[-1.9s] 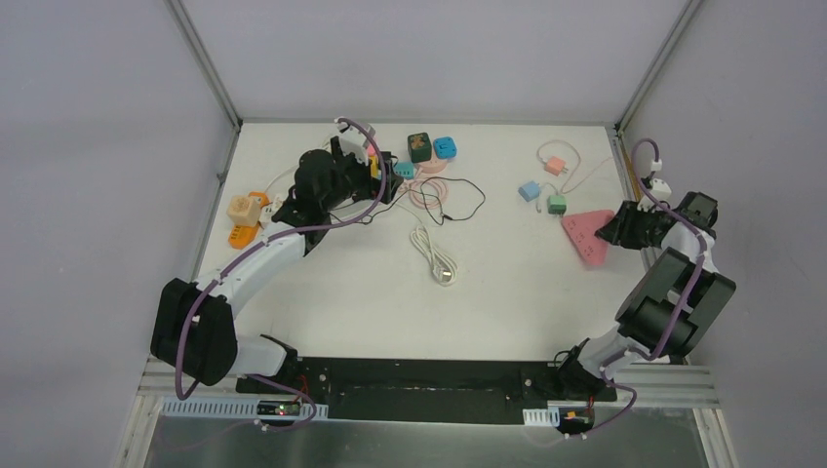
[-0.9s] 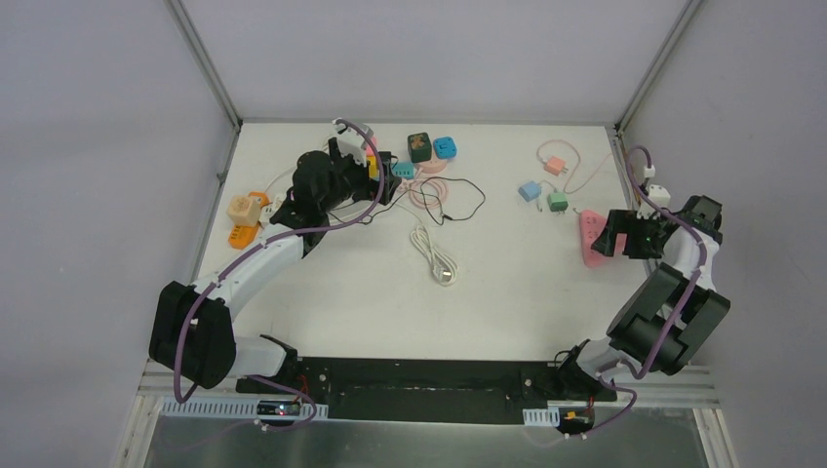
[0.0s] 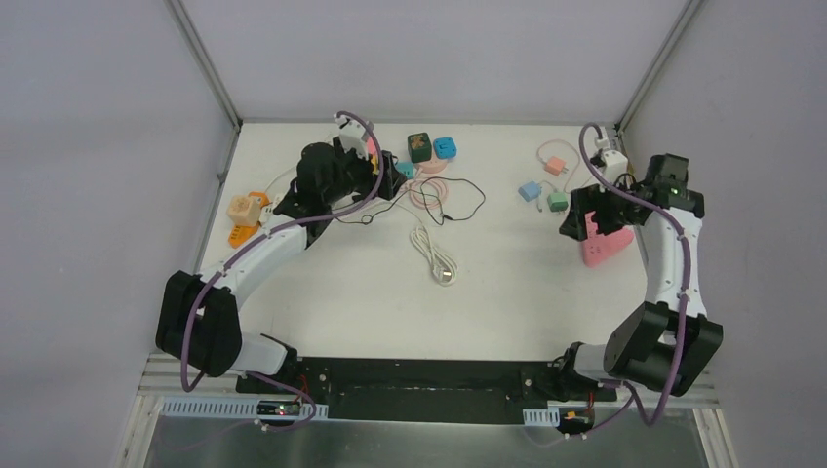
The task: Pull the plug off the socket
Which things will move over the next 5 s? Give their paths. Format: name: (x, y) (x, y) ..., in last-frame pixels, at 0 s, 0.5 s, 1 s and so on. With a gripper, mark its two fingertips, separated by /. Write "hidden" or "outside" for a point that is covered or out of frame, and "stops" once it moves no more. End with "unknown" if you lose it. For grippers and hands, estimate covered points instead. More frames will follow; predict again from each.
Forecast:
white power strip with cube: (279, 217) hidden hidden hidden hidden (306, 229) (346, 247) (390, 261) (412, 259) stops
black plug adapter: hidden hidden hidden (302, 229) (308, 232) (323, 239) (367, 259) (411, 274) (437, 273) stops
bundled white power cord: (433, 255) (433, 255) (433, 255) (433, 255) (433, 255) (433, 255) (445, 256) (464, 269) (481, 278) stops
robot's left gripper: (379, 159)/(408, 172) (348, 179)/(382, 185) (296, 199)/(329, 198) (292, 209)/(314, 207) (305, 214)/(312, 213) (320, 224)/(328, 222) (372, 249)/(381, 250) (417, 272)/(425, 275) (442, 271)/(457, 276) (439, 265)/(460, 275) (425, 250)/(445, 271)
robot's right gripper: (561, 230)/(591, 219) (520, 239)/(542, 223) (509, 247)/(529, 228) (510, 248)/(531, 229) (510, 249)/(532, 230) (510, 249)/(532, 230) (510, 249)/(532, 230) (510, 250)/(531, 231) (510, 250)/(531, 231) (510, 252)/(529, 233) (508, 255)/(525, 234)

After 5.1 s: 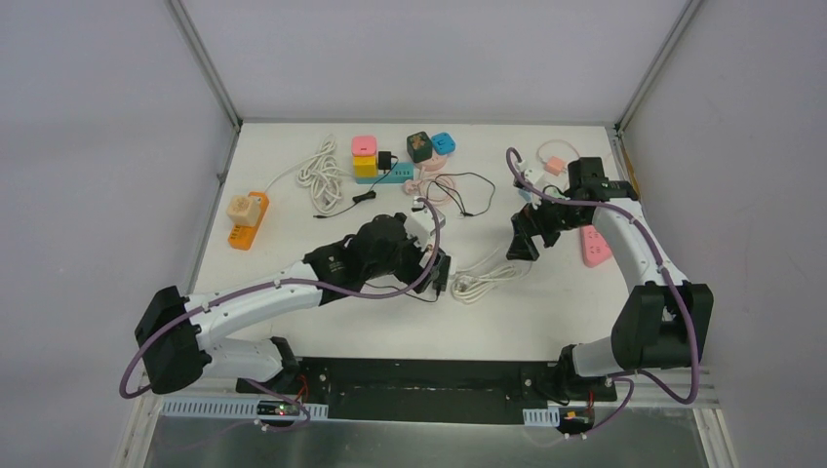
white power strip with cube: (416, 257) (416, 257) (416, 257) (416, 257) (417, 258) (418, 258) (437, 264) (458, 266) (472, 264) stops
black plug adapter: (442, 271) (442, 271) (442, 271) (442, 271) (443, 271) (444, 271) (465, 277) (486, 270) (499, 262) stops
bundled white power cord: (485, 279) (485, 279) (485, 279) (485, 279) (485, 279) (485, 279) (501, 284) (517, 283) (523, 281) stops
robot's left gripper: (423, 247)/(444, 270) (387, 211)/(413, 234) (397, 231)/(409, 264) (407, 231)/(408, 262) (414, 242)/(411, 266) (422, 247)/(418, 264) (439, 255)/(437, 272) (454, 263)/(459, 279) (467, 263)/(475, 278) stops
robot's right gripper: (508, 256)/(524, 235) (505, 269)/(513, 243) (503, 271)/(509, 244) (503, 272)/(508, 245) (503, 273)/(508, 246) (503, 274)/(508, 246) (503, 271)/(510, 244) (507, 258)/(521, 236) (509, 259)/(525, 238) (513, 261)/(530, 241) (505, 260)/(522, 242)

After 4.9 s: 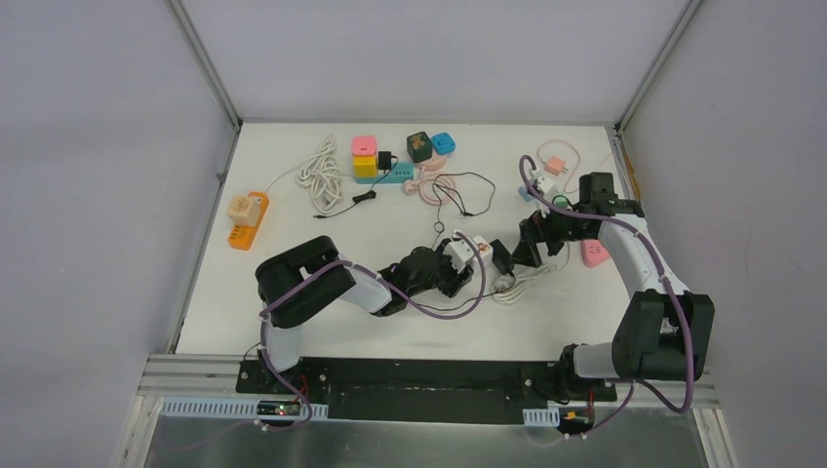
robot's right gripper: (509, 260)/(526, 241) (500, 259)/(519, 241) (502, 260)/(520, 242) (502, 261)/(519, 242) (500, 262)/(517, 244) (496, 262)/(509, 248) (498, 257)/(506, 251) (496, 254)/(504, 249) stops

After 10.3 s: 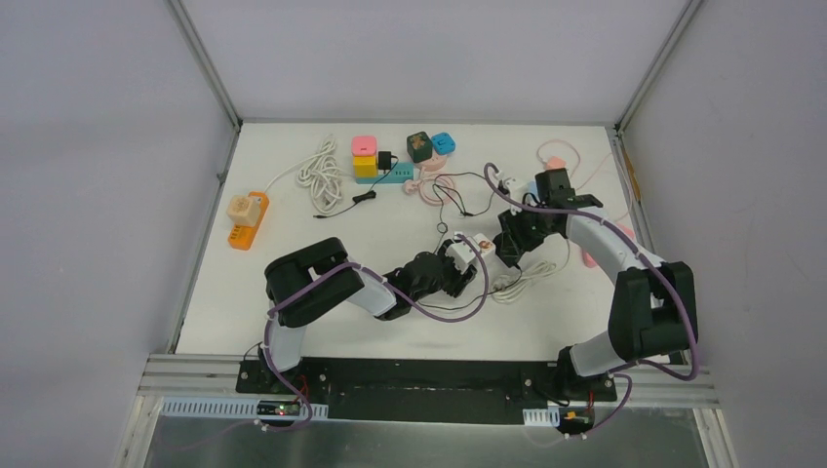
black plug adapter: (505, 251) (505, 251) (506, 248) (506, 243) (502, 238) (492, 219) (486, 210) (487, 212) (491, 211) (529, 174) (578, 124)
robot's left gripper: (466, 257)/(476, 270) (466, 257)/(476, 270) (463, 256)/(476, 273) (455, 246)/(476, 276) (422, 234)/(448, 257) (395, 232)/(424, 243) (418, 213)/(438, 214) (447, 203)/(452, 202) (427, 206)/(427, 206) (417, 169)/(417, 169) (465, 79)/(465, 79)
robot's right gripper: (502, 253)/(509, 248) (500, 252)/(508, 247) (505, 247)/(513, 241) (504, 244)/(512, 239) (503, 239)/(511, 233) (490, 231)/(495, 224) (487, 211)/(492, 203) (486, 217)/(492, 209) (492, 215)/(497, 208) (512, 182)/(519, 175) (573, 100)/(585, 95)

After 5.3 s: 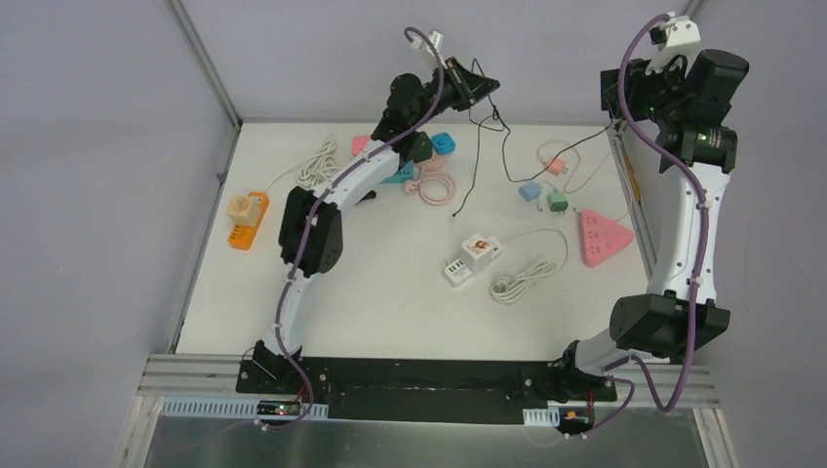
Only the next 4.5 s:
black plug adapter: (611, 91) (589, 125) (566, 160) (554, 180) (548, 185) stops
robot's left gripper: (501, 80)/(501, 80) (505, 138)/(513, 136) (469, 152)/(484, 155) (415, 178)/(433, 188) (371, 204)/(398, 217) (373, 209)/(400, 222) (378, 221)/(402, 234) (397, 238)/(415, 254) (412, 243)/(429, 263) (400, 228)/(423, 249)
robot's right gripper: (608, 92)/(622, 89) (583, 141)/(593, 140) (555, 163)/(564, 163) (550, 183)/(559, 183) (545, 186)/(554, 185) (542, 188)/(555, 186) (536, 185)/(558, 181) (535, 176)/(557, 165) (506, 220)/(523, 193) (494, 225)/(512, 202)

